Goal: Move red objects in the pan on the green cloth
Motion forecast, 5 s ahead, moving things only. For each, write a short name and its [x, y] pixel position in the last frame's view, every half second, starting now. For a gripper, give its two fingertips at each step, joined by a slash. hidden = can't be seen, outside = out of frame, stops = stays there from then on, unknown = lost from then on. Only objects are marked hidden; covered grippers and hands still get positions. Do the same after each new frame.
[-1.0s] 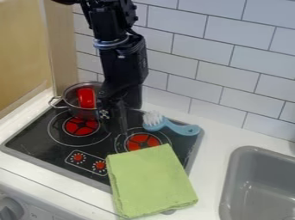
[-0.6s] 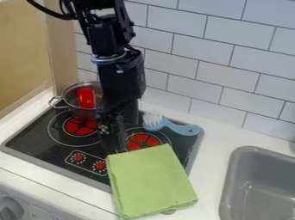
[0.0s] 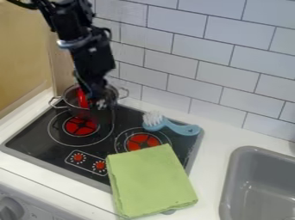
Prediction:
red and white toy sushi: [87, 99] [87, 99] [87, 99] [87, 99] [87, 99] [87, 99] [87, 99] [88, 96] [88, 83] [92, 61] [103, 97]
black robot gripper: [94, 101]/[106, 126] [67, 79]/[96, 92] [65, 74]/[101, 79] [65, 85]/[101, 88] [67, 92]/[101, 95] [69, 100]/[102, 102] [73, 103]/[101, 105] [77, 102]/[99, 103] [77, 87]/[100, 90] [80, 66]/[105, 70] [91, 100]/[116, 107]

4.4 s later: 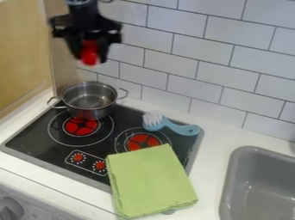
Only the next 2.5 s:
red and white toy sushi: [90, 54] [101, 90] [111, 126] [121, 159] [132, 181] [136, 181]
black robot gripper: [78, 59]/[103, 62] [89, 93]/[114, 100] [100, 128]/[125, 137] [110, 158]/[135, 172] [120, 177]/[144, 195] [119, 177]/[155, 202]

